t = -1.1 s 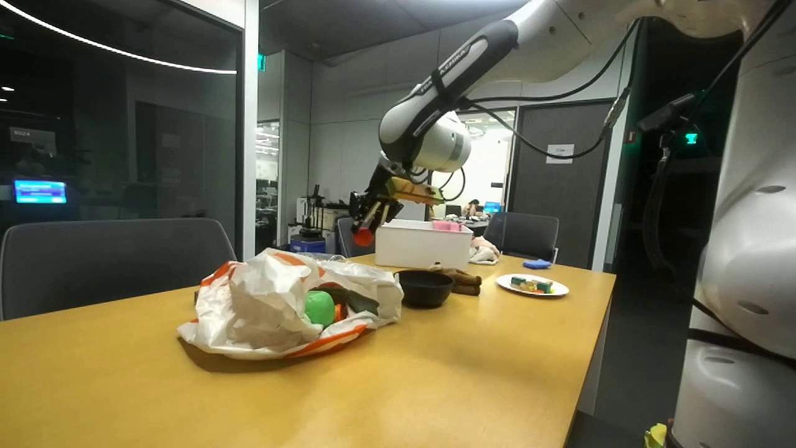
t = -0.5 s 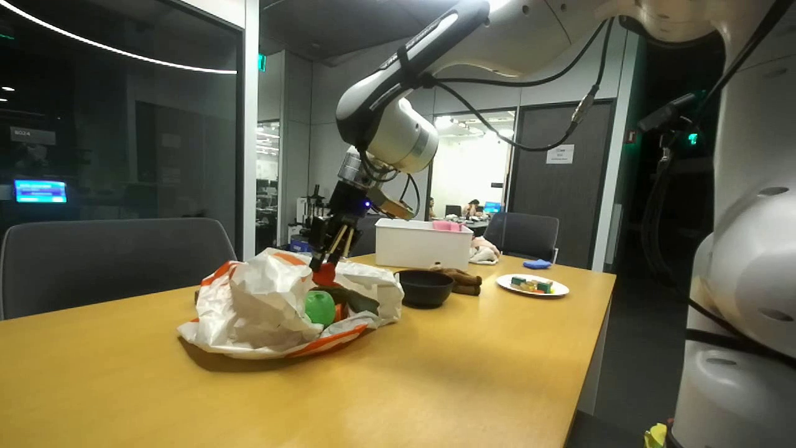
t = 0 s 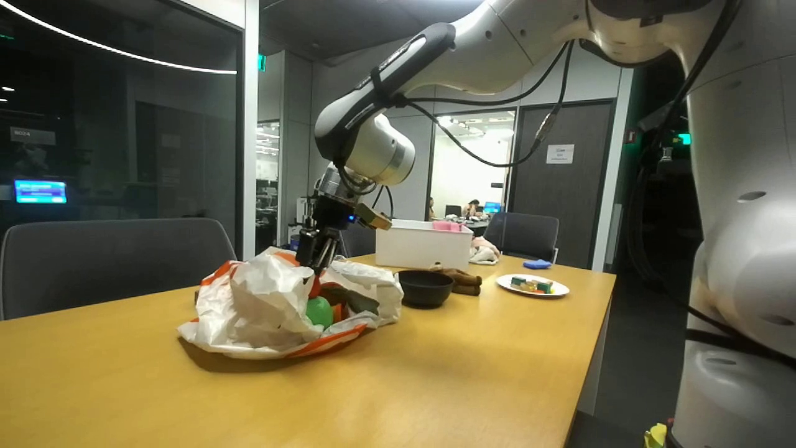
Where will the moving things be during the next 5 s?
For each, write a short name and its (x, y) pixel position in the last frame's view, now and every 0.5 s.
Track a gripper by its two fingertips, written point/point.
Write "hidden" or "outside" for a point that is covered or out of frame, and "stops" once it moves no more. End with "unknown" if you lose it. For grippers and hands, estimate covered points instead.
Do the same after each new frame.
gripper: (312, 283)/(302, 285) (294, 276)/(284, 279) (316, 271)/(300, 278) (361, 257)/(345, 258) (366, 265)/(352, 264) (305, 281)/(296, 287) (297, 297)/(294, 307) (284, 299)/(283, 301) (293, 297)/(290, 294) (291, 292)/(293, 278) (289, 312)/(296, 300)

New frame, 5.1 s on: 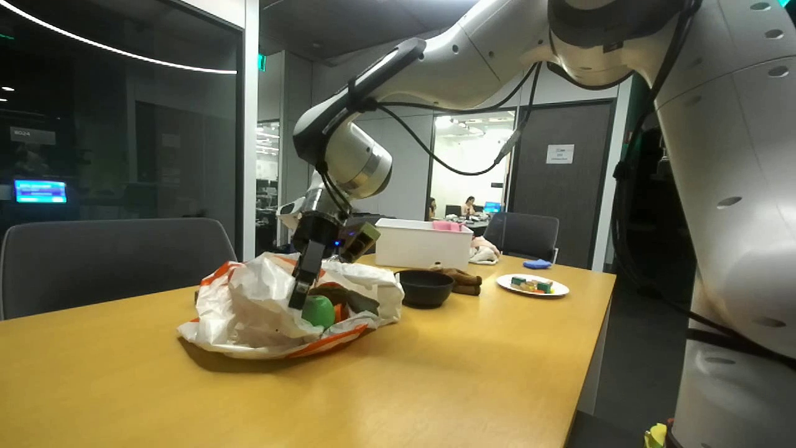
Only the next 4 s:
white and orange plastic bag: (291, 306) (290, 306) (290, 305) (288, 296) (295, 281) (295, 272) (293, 281) stops
gripper: (289, 318)/(297, 309) (284, 322)/(287, 321) (286, 314)/(286, 314) (303, 275)/(303, 275) (318, 215)/(318, 215) (319, 189)/(319, 189) (326, 227)/(324, 228) (342, 196)/(331, 197) (353, 180)/(336, 179)

